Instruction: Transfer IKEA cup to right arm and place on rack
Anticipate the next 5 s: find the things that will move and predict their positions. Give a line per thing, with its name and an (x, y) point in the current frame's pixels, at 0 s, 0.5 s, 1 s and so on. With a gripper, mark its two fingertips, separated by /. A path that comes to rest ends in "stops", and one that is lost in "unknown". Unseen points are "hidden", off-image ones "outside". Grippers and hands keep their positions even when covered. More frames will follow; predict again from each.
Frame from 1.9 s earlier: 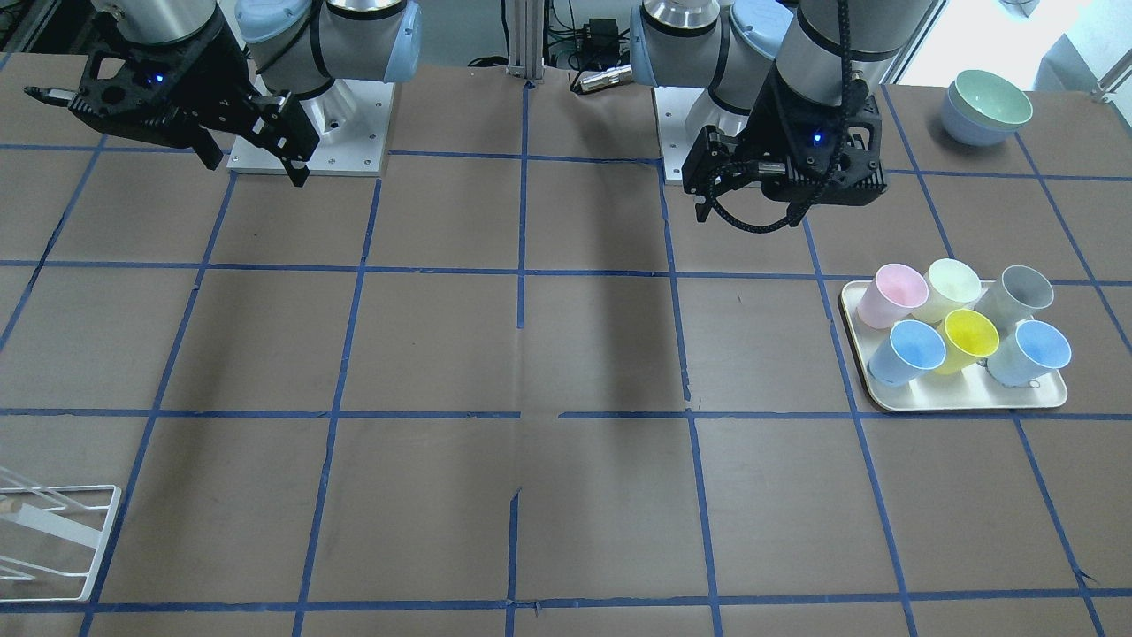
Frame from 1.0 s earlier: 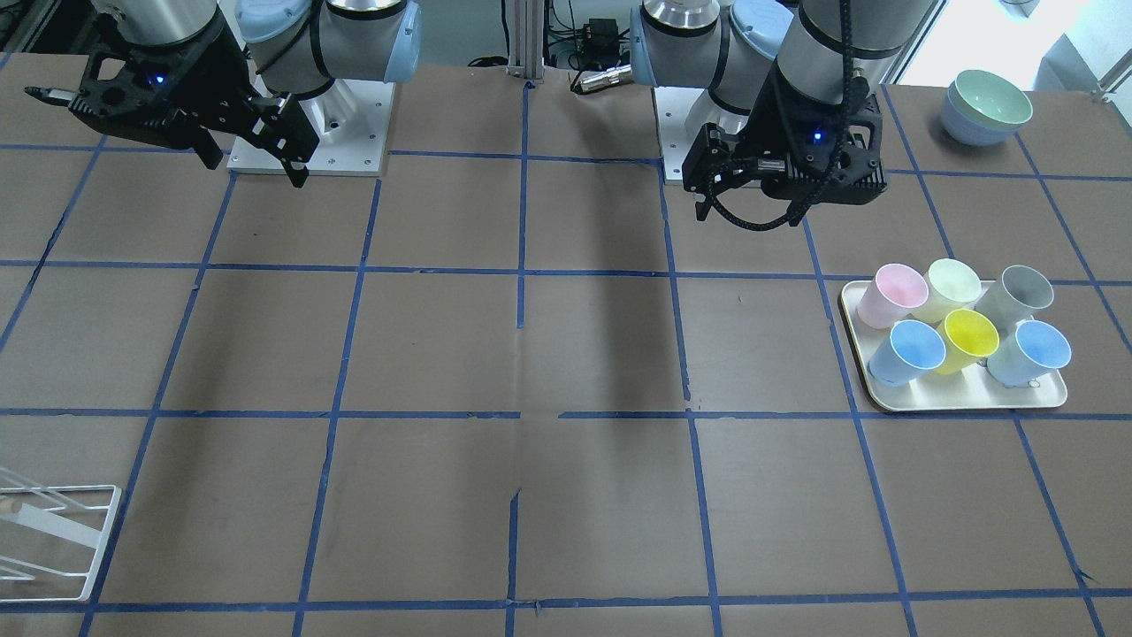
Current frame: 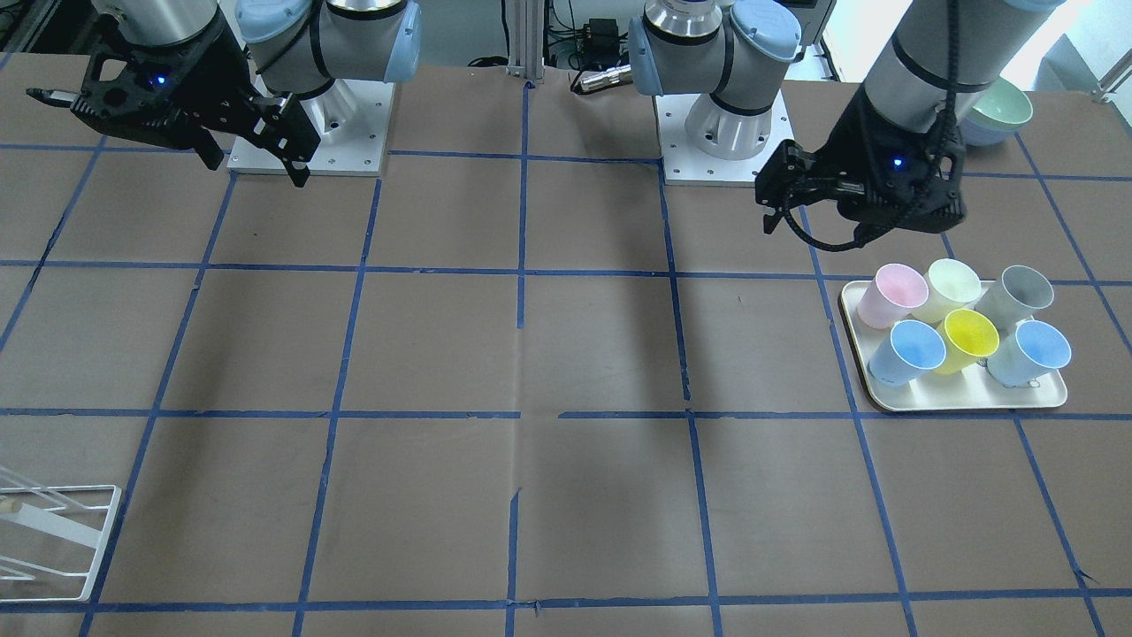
light blue cup: (906, 352) (906, 352) (906, 352) (906, 352) (906, 352) (906, 352) (906, 352) (908, 349) (911, 344) (869, 309) (825, 272)
robot's left gripper: (848, 241)/(765, 228) (943, 285)/(866, 253) (1008, 339)/(940, 298) (1005, 369)/(946, 324) (981, 384)/(929, 337) (965, 394)/(916, 349) (950, 394)/(913, 357) (929, 378)/(925, 373) (932, 366)/(931, 365) (935, 351)/(934, 350) (869, 311)/(868, 310)
robot's right gripper: (303, 182)/(224, 166) (302, 184)/(224, 168) (303, 186)/(226, 170) (297, 188)/(219, 172) (296, 189)/(220, 172) (300, 187)/(224, 169) (306, 180)/(231, 163) (320, 179)/(245, 168) (384, 165)/(321, 178) (439, 106)/(395, 159) (450, 73)/(428, 144)

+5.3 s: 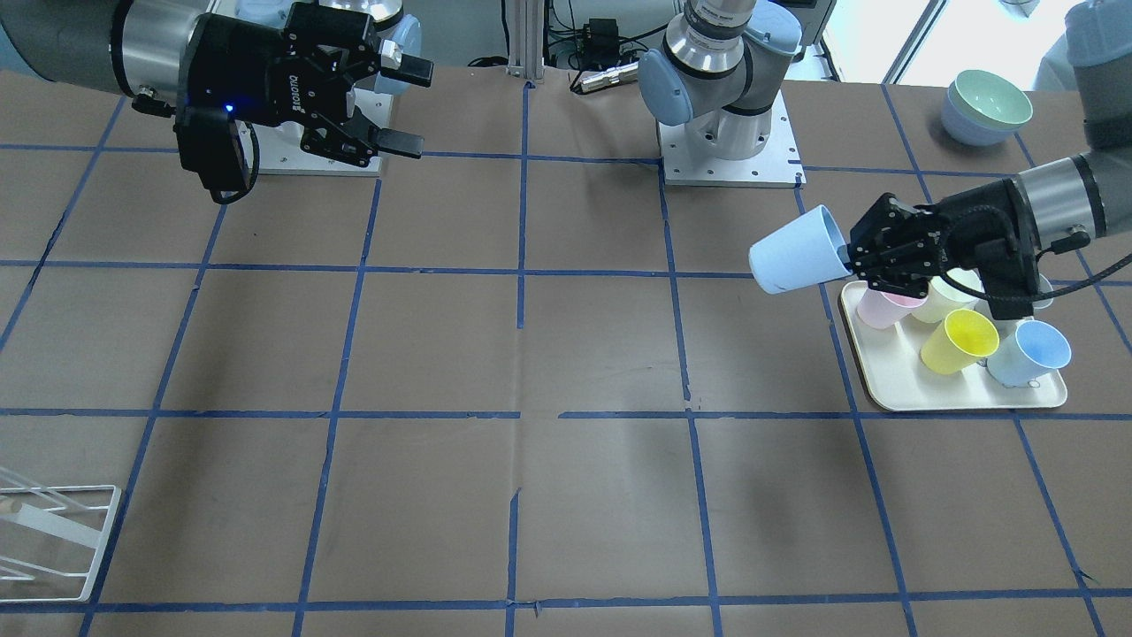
light blue cup: (800, 251) (672, 169) (594, 127) (548, 112) (501, 96) (495, 93) (497, 92) (495, 91) (422, 116) (348, 141) (256, 178)
robot's left gripper: (813, 276)/(812, 274) (679, 197)/(678, 195) (563, 137)/(563, 134) (507, 127)/(507, 125) (505, 126)/(505, 124) (505, 126)/(505, 123) (505, 121)/(505, 119) (511, 142)/(508, 91) (526, 155)/(522, 76) (539, 143)/(526, 60) (593, 158)/(553, 91)
robot's right gripper: (436, 79)/(426, 145) (435, 87)/(443, 148) (437, 88)/(450, 145) (452, 72)/(461, 141) (459, 63)/(467, 133) (482, 65)/(487, 124) (485, 67)/(488, 118) (479, 62)/(482, 114) (419, 80)/(428, 132) (293, 121)/(301, 166) (212, 149)/(185, 187)

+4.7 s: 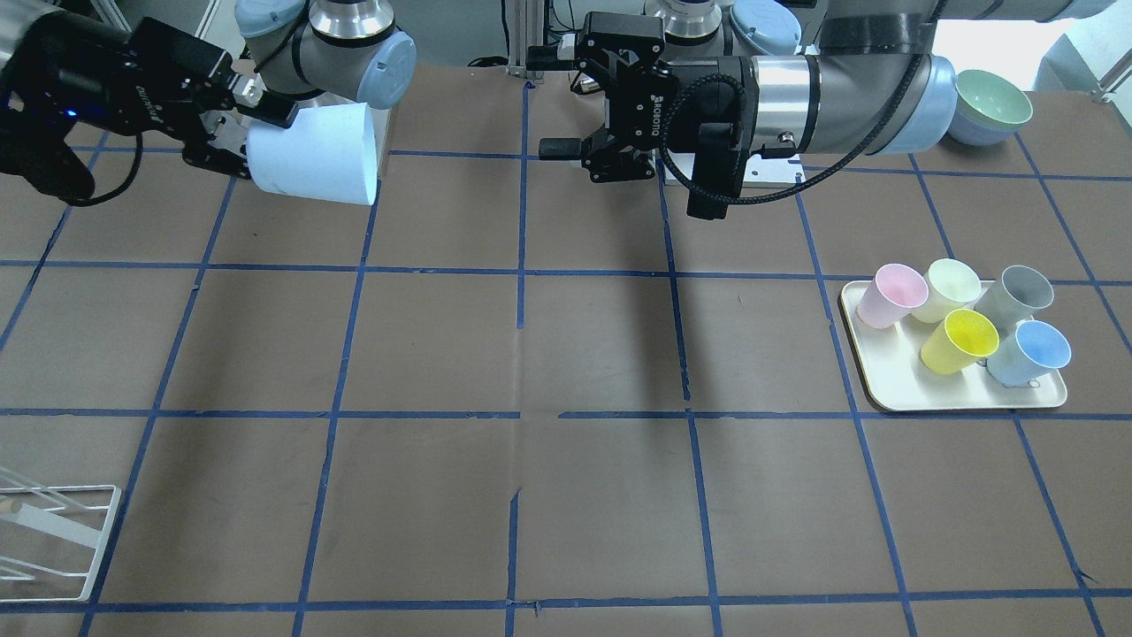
light blue cup: (315, 152) (207, 200) (100, 247) (39, 296) (24, 347) (10, 398) (2, 428) (4, 432) (5, 437) (9, 446) (18, 452)
robot's left gripper: (558, 139)/(535, 59) (643, 190)/(587, 140) (764, 245)/(687, 233) (790, 260)/(706, 257) (792, 259)/(706, 255) (790, 259)/(705, 255) (789, 259)/(704, 255) (790, 256)/(704, 252) stops
robot's right gripper: (253, 130)/(245, 172) (178, 165)/(137, 197) (100, 206)/(38, 231) (28, 285)/outside outside outside outside outside outside outside (16, 439)/outside

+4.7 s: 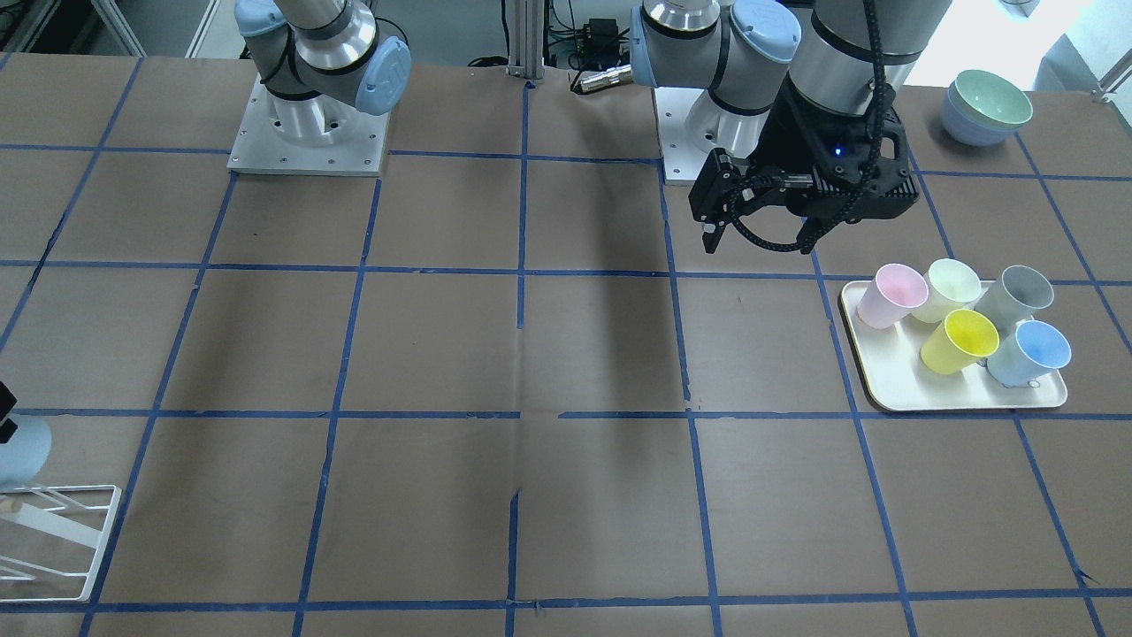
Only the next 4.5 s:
light blue cup: (14, 449) (22, 455) (26, 462) stops
robot's right gripper: (7, 435)/outside (21, 441)/outside (25, 447)/outside (26, 451)/outside (13, 448)/outside (4, 364)/outside (127, 278)/(41, 264) (277, 195)/(189, 188) (307, 177)/(223, 169) (324, 176)/(240, 169)

